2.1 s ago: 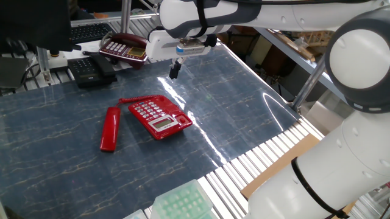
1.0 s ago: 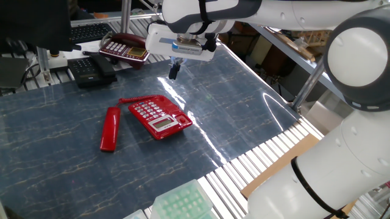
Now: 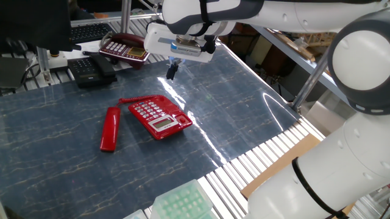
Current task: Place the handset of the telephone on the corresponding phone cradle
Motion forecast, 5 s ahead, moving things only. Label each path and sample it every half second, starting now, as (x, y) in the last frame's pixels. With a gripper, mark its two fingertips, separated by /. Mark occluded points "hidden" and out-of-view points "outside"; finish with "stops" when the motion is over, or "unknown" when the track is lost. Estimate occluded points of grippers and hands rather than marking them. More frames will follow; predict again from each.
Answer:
gripper: (170, 79)/(170, 79) (170, 79)/(170, 79) (170, 79)/(170, 79) (170, 79)/(170, 79) (170, 80)/(170, 80) (168, 80)/(168, 80) (155, 80)/(155, 80) (133, 84)/(133, 84) (126, 84)/(126, 84) stops

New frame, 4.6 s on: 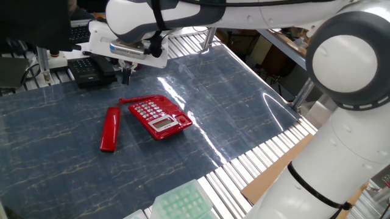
gripper: (126, 84)/(126, 84) (125, 84)/(125, 84) (124, 84)/(124, 84) (121, 86)/(121, 86) (117, 95)/(117, 95) (114, 103)/(114, 103) (112, 109)/(112, 109) (111, 117)/(111, 117) (111, 121)/(111, 121) stops

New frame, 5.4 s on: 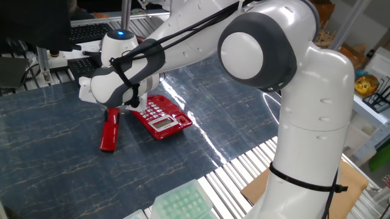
red telephone handset: (110, 129) (110, 129) (110, 129) (110, 129) (110, 129) (110, 129) (109, 128) (109, 128) (109, 128) (110, 126) (114, 117)
gripper: (112, 122)/(112, 122) (112, 122)/(112, 122) (124, 124)/(100, 120) (123, 127)/(98, 123) (122, 129)/(98, 125) (122, 129)/(98, 125) (122, 129)/(98, 125) (122, 129)/(98, 125) (121, 129)/(99, 126) (118, 125)/(106, 123) (122, 116)/(109, 115)

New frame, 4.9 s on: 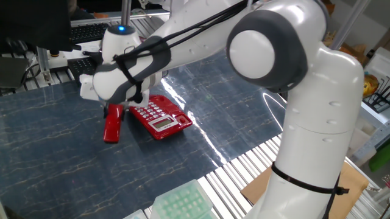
red telephone handset: (113, 119) (118, 111) (124, 107) (128, 103) (134, 99) (134, 98) (133, 97) (133, 98) (135, 97) (143, 94) (150, 95)
gripper: (120, 121)/(107, 119) (125, 112)/(112, 112) (129, 108)/(117, 109) (133, 104)/(121, 105) (139, 100)/(127, 101) (139, 100)/(127, 100) (139, 100)/(127, 99) (139, 100)/(127, 99) (140, 100)/(129, 98) (144, 98)/(133, 98) (156, 95)/(145, 96)

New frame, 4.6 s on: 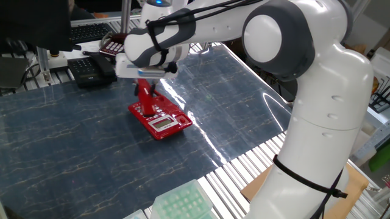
red telephone handset: (145, 94) (151, 95) (157, 96) (163, 97) (167, 97) (170, 100) (171, 102) (172, 104) (172, 104) (172, 104) (171, 107)
gripper: (149, 96)/(138, 96) (157, 95)/(147, 96) (162, 96)/(152, 98) (167, 96)/(157, 98) (172, 96)/(163, 98) (174, 99)/(165, 101) (176, 100)/(167, 103) stops

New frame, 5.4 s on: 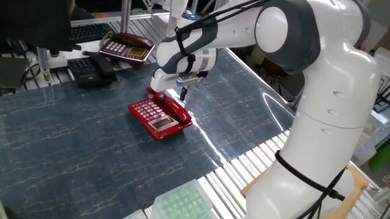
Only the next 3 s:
gripper: (176, 102)/(167, 105) (178, 101)/(160, 106) (173, 99)/(153, 103) (165, 99)/(145, 101) (163, 100)/(142, 101) (160, 102)/(139, 103) (161, 99)/(140, 99)

